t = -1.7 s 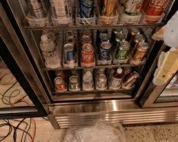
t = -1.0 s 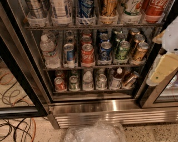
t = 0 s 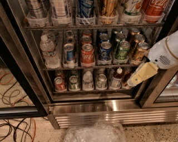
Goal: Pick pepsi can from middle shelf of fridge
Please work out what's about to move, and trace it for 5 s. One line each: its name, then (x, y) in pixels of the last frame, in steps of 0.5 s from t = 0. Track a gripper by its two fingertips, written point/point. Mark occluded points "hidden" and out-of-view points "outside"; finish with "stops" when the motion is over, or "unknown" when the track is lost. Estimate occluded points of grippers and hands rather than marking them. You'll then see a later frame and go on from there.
robot gripper: (128, 83)/(144, 54) (121, 85)/(142, 58) (111, 83)/(136, 59) (104, 78)/(132, 55) (103, 75)/(133, 53) (97, 76)/(129, 56) (97, 77)/(130, 61) (96, 76)/(133, 64) (93, 75)/(129, 63) (85, 74)/(121, 63) (80, 72)/(117, 62)

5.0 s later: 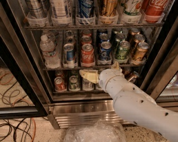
robot gripper: (80, 72)/(117, 62) (87, 68)/(109, 63) (91, 65)/(106, 63) (94, 62)/(106, 61) (95, 59)/(105, 59) (96, 57)/(104, 57) (96, 55)/(104, 55) (96, 53)/(105, 52) (93, 52)/(105, 52) (92, 54)/(105, 54) (90, 59)/(104, 58)

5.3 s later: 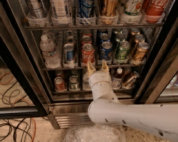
robot gripper: (89, 62)/(103, 60) (92, 62)/(107, 61) (94, 62)/(111, 62) (97, 62)/(113, 61) (98, 59)/(114, 58) (99, 55)/(115, 55) (98, 53)/(115, 53) (98, 52)/(114, 52) (98, 51)/(113, 51) stops

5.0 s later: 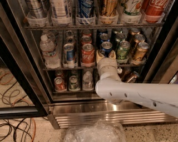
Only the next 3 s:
blue Pepsi can: (106, 51) (106, 49) (106, 44) (106, 43) (111, 44) (108, 46) (105, 49)
robot gripper: (98, 50)/(113, 50) (98, 49)/(113, 49) (97, 44)/(113, 44) (97, 44)/(114, 43) (101, 46)/(118, 45) (98, 48)/(115, 48) (94, 50)/(112, 50)

